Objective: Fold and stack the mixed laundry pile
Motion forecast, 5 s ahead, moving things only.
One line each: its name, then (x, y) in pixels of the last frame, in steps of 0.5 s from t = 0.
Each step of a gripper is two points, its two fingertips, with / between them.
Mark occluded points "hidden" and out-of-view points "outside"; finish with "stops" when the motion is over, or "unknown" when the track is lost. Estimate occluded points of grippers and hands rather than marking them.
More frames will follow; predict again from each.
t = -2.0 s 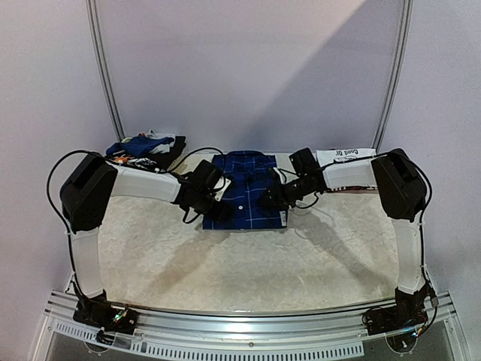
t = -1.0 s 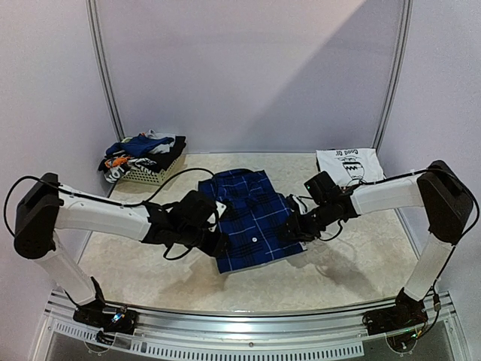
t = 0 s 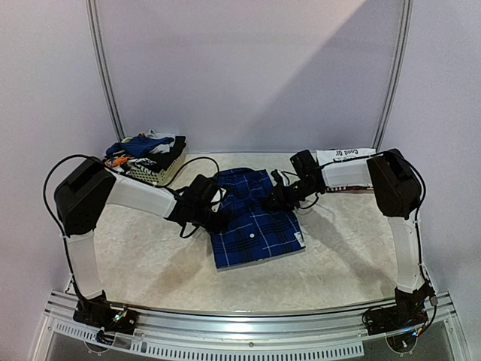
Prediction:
robot's left gripper: (215, 219)/(225, 223) (213, 211)/(226, 218) (213, 230)/(223, 235) (213, 237)/(222, 242) (203, 240)/(213, 246) (209, 231)/(221, 239) (228, 244)/(237, 251) (223, 254)/(232, 260) (210, 250)/(222, 262) (232, 238)/(244, 265) (253, 247)/(255, 274)
robot's right gripper: (263, 207)/(270, 209) (259, 199)/(266, 201) (243, 201)/(249, 203) (235, 209)/(240, 212) (236, 210)/(241, 213) (237, 203)/(244, 206) (259, 188)/(265, 191) (267, 203)/(275, 204) (277, 211)/(286, 213) (286, 192)/(302, 194) (300, 209)/(323, 212)

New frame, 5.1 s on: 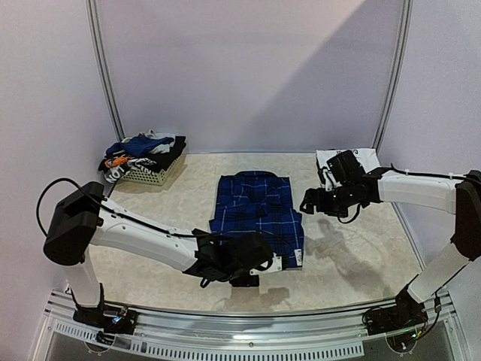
blue plaid shirt: (257, 222) (257, 222) (257, 222) (255, 225) (254, 237) (254, 248) (254, 251) (254, 251) (254, 250) (256, 245) (258, 239)
robot's left gripper: (254, 248)/(255, 274) (262, 252)/(262, 272) (258, 255)/(259, 264) (256, 267)/(256, 267) (256, 286)/(256, 286) (254, 283)/(254, 283) (258, 272)/(258, 272) (259, 251)/(259, 251) (261, 235)/(261, 236) (260, 230)/(260, 230) (264, 214)/(264, 215)
robot's right gripper: (301, 208)/(324, 211) (314, 204)/(338, 210) (313, 203)/(338, 209) (302, 200)/(319, 203) (271, 222)/(277, 222) (263, 256)/(266, 255) (260, 262)/(264, 261) (265, 275)/(268, 275) (277, 257)/(281, 257) (298, 239)/(305, 240) (318, 241)/(325, 242)

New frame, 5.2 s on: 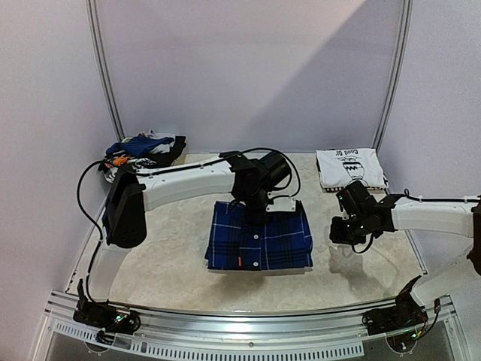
blue plaid shirt: (259, 236) (261, 228) (265, 221) (265, 222) (265, 222) (265, 222) (265, 222) (266, 222) (261, 224) stops
robot's left gripper: (264, 214)/(264, 215) (266, 212)/(266, 212) (267, 204)/(267, 208) (248, 168)/(262, 194) (208, 209)/(228, 230) (211, 221)/(227, 239) (226, 229)/(230, 235) (230, 224)/(230, 224) (227, 238)/(228, 238) (204, 230)/(222, 235) (229, 207)/(237, 210)
robot's right gripper: (331, 236)/(338, 237) (333, 238)/(340, 239) (330, 237)/(337, 237) (310, 215)/(330, 218) (297, 218)/(318, 221) (293, 229)/(313, 230) (294, 230)/(298, 231) (299, 226)/(300, 226) (294, 234)/(295, 234) (292, 223)/(306, 225) (286, 205)/(290, 206)

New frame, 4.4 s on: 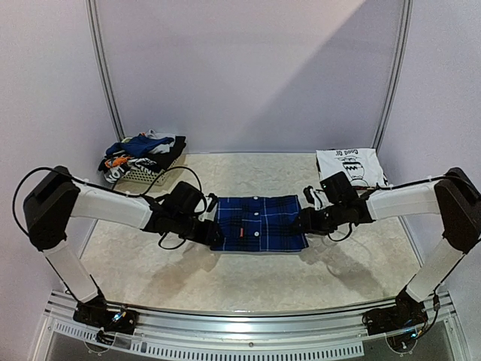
robot's left gripper: (210, 234)/(223, 238) (221, 206)/(231, 209) (237, 225)/(242, 227) (230, 221)/(237, 224) (227, 215)/(236, 219) (215, 232)/(223, 236) (209, 226)/(221, 232) (224, 196)/(235, 201) (217, 199)/(226, 203) (210, 190)/(222, 196) (235, 187)/(253, 208)
robot's right gripper: (291, 227)/(303, 229) (290, 202)/(296, 203) (280, 226)/(282, 226) (277, 223)/(280, 223) (261, 190)/(263, 190) (264, 205)/(266, 206) (261, 204)/(268, 205) (269, 217)/(277, 217) (284, 245)/(293, 245) (286, 234)/(295, 235) (287, 205)/(299, 208)

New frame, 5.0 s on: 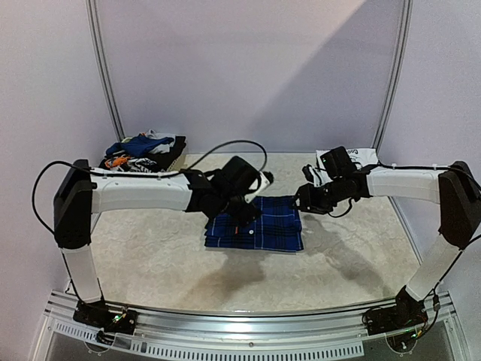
robot's left gripper: (238, 190)/(255, 213) (277, 226)/(276, 253) (273, 232)/(270, 254) (274, 231)/(272, 250) (274, 241)/(273, 245) (267, 246)/(267, 247) (267, 247)/(267, 248) (269, 245)/(269, 246) (269, 238)/(271, 262) (250, 209)/(256, 216) (244, 238)/(250, 244)
robot's right gripper: (289, 206)/(301, 209) (310, 210)/(332, 217) (319, 211)/(340, 219) (323, 208)/(345, 218) (324, 209)/(345, 220) (308, 216)/(326, 228) (290, 218)/(304, 233) (277, 215)/(287, 230) (280, 223)/(281, 224) (281, 226)/(282, 227) (282, 228)/(283, 228)

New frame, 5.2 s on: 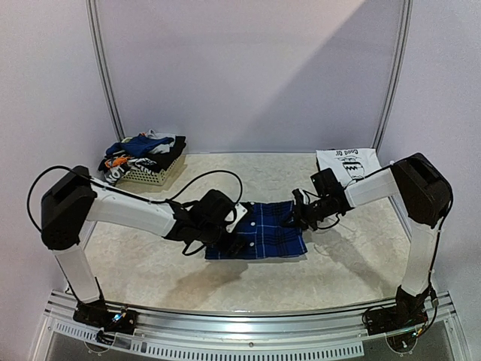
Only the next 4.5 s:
blue plaid shirt: (256, 231) (274, 212) (297, 181) (322, 165) (335, 153) (342, 152) (349, 156) (355, 161) stops
robot's left gripper: (231, 232)/(245, 246) (197, 219)/(221, 237) (187, 225)/(212, 243) (189, 227)/(213, 246) (191, 228)/(215, 246) (191, 228)/(215, 247) (191, 229)/(215, 247) (192, 229)/(215, 247) (192, 231)/(215, 249) (188, 223)/(214, 240)
robot's right gripper: (282, 225)/(283, 225) (294, 203)/(295, 203) (316, 157)/(317, 157) (337, 147)/(338, 147) (345, 131)/(346, 131) (358, 136)/(359, 136) (367, 148)/(368, 148) (374, 149)/(375, 148) (372, 147)/(388, 142) (358, 129)/(381, 128)

